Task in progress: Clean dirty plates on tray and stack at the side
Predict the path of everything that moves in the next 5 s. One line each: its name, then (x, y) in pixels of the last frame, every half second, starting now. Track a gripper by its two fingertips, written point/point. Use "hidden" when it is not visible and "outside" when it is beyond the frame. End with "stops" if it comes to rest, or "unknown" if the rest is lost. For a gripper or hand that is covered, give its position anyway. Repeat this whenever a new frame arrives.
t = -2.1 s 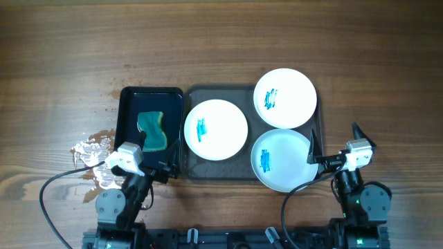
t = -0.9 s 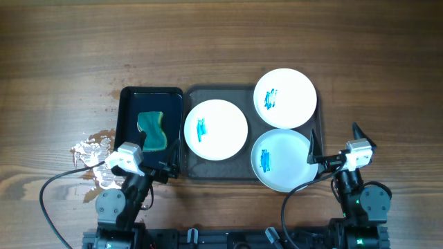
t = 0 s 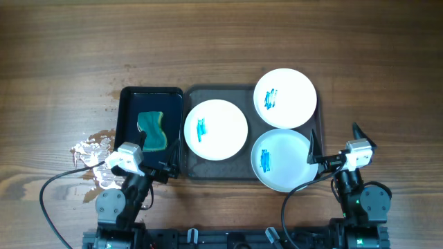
robot's left gripper: (145, 132)/(175, 139) (148, 142)/(178, 141) (149, 158)/(181, 147) (151, 155)/(182, 144) (151, 152)/(182, 141) (152, 143)/(181, 133) (126, 138)/(153, 129) (130, 140)/(155, 132) (131, 132)/(156, 124) (140, 133)/(157, 127) (149, 133)/(161, 129)
robot's right gripper: (313, 130)/(351, 124) (313, 130)/(351, 124) (313, 130)/(352, 124) (313, 130)/(352, 124) (300, 137)/(335, 122) (281, 120)/(306, 122) (249, 140)/(276, 133) (244, 141)/(270, 131) stops

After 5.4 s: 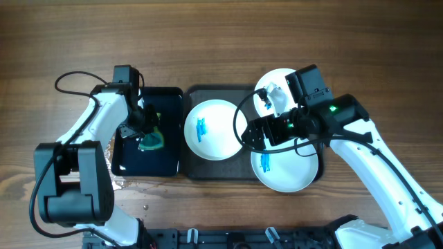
green and yellow sponge: (150, 132) (152, 122) (137, 98) (135, 97) (143, 97) (157, 124) (166, 125) (181, 123) (198, 129) (209, 134) (214, 136)
robot's left gripper: (148, 131)/(149, 131) (154, 118)/(154, 118) (144, 114)/(144, 114) (141, 112)/(141, 112) (151, 113)/(151, 113) (155, 121)/(155, 121) (165, 121)/(165, 121) (175, 119)/(175, 119) (201, 130)/(201, 130) (210, 133)/(210, 133) (213, 133)/(213, 133)
robot's right gripper: (243, 138)/(270, 128) (242, 134)/(269, 128) (244, 133)/(272, 127) (244, 133)/(272, 127) (244, 134)/(273, 128) (261, 128)/(261, 128) (243, 132)/(257, 130) (243, 129)/(243, 129) (243, 131)/(243, 131) (248, 127)/(248, 127) (246, 129)/(247, 129)

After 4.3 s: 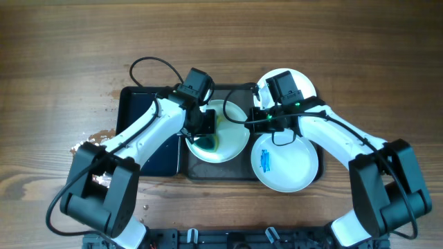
green and yellow sponge: (208, 133) (213, 135) (217, 137) (211, 139) (197, 138) (216, 130) (230, 133) (211, 140) (205, 139) (207, 137) (208, 135)
robot's left gripper: (207, 132)/(207, 132) (211, 133)/(211, 133) (222, 136)/(222, 136) (209, 137)/(209, 137) (184, 139)/(184, 139) (213, 126)/(213, 126) (239, 133)/(239, 133) (204, 140)/(204, 140) (199, 136)/(199, 136) (202, 132)/(203, 132) (204, 132)/(204, 132)
robot's right gripper: (246, 125)/(246, 125) (247, 129)/(247, 129) (246, 131)/(247, 131) (243, 133)/(243, 133) (240, 134)/(240, 134) (251, 131)/(251, 131) (253, 130)/(254, 130) (241, 134)/(241, 134) (241, 135)/(241, 135) (243, 131)/(243, 131) (245, 132)/(245, 132)

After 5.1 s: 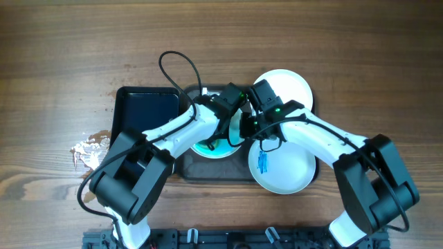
green and yellow sponge: (208, 135) (207, 130) (211, 129) (237, 120) (210, 126) (185, 123) (163, 122) (157, 126) (150, 129) stops
white plate with blue stain: (215, 128) (216, 127) (221, 127) (223, 127) (216, 131) (219, 134) (222, 136) (222, 133) (222, 129) (205, 126) (184, 123)
robot's left gripper: (205, 131)/(205, 131) (204, 128)/(205, 128) (215, 129)/(215, 129) (238, 120)/(238, 120) (207, 127)/(207, 127) (187, 132)/(188, 132) (147, 115)/(148, 115) (140, 128)/(151, 124) (126, 119)/(159, 107) (83, 135)/(117, 111) (64, 145)/(91, 114)
robot's right gripper: (246, 131)/(246, 131) (248, 131)/(248, 131) (253, 131)/(253, 131) (254, 130)/(255, 130) (249, 133)/(249, 133) (249, 134)/(250, 134) (256, 136)/(256, 136) (257, 130)/(257, 130) (256, 126)/(256, 126) (246, 107)/(246, 107) (201, 102)/(201, 102)

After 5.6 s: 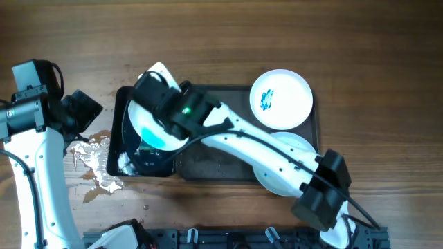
white plate with blue stain: (159, 119) (141, 110) (139, 104) (139, 103) (141, 100) (204, 92) (358, 69) (359, 94) stops
white plate with blue stain: (281, 99) (281, 99) (281, 99) (281, 99) (281, 99) (281, 99) (281, 99) (281, 99) (281, 99) (271, 98) (243, 112)
robot's left gripper: (64, 143)/(91, 112) (55, 147)/(80, 113) (46, 161)/(55, 123) (46, 161)/(54, 123) (47, 161)/(55, 123) (60, 149)/(72, 113) (117, 121)/(143, 95) (117, 124)/(144, 100) (117, 127)/(145, 105) (117, 128)/(145, 107) (129, 141)/(144, 131)
robot's right gripper: (180, 98)/(180, 98) (145, 88)/(145, 87) (121, 90)/(121, 89) (117, 91)/(116, 91) (134, 84)/(134, 84) (232, 50)/(233, 50) (392, 89)/(392, 90) (367, 89)/(377, 99) (296, 88)/(316, 94) (305, 101)/(305, 101) (266, 114)/(266, 114)

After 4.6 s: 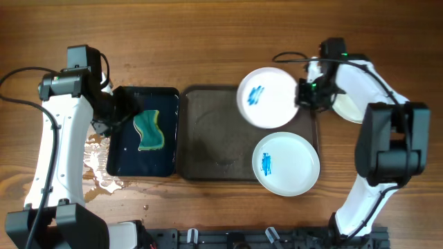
green and yellow sponge: (149, 130) (149, 130) (149, 130) (150, 130) (154, 131) (149, 131) (125, 117) (132, 105) (180, 117) (199, 124) (215, 129)
white plate with blue stain: (269, 98) (237, 116) (237, 116) (237, 116) (237, 116) (237, 116) (237, 116) (233, 118) (224, 122) (217, 122) (213, 121)
robot's left gripper: (120, 127)/(142, 111) (136, 141)/(149, 132) (143, 134)/(153, 127) (143, 130)/(154, 123) (153, 129)/(153, 129) (158, 135)/(158, 135) (125, 117)/(126, 117) (120, 114)/(120, 114) (176, 113)/(177, 112) (217, 122)/(217, 122) (200, 128)/(200, 128)
robot's right gripper: (297, 105)/(297, 105) (266, 114)/(266, 114) (265, 114)/(266, 114) (266, 114)/(266, 114) (266, 114)/(266, 114) (266, 114)/(266, 114) (266, 114)/(266, 114) (266, 114)/(266, 114) (250, 122)/(250, 122) (244, 124)/(245, 124) (240, 126)/(240, 126)

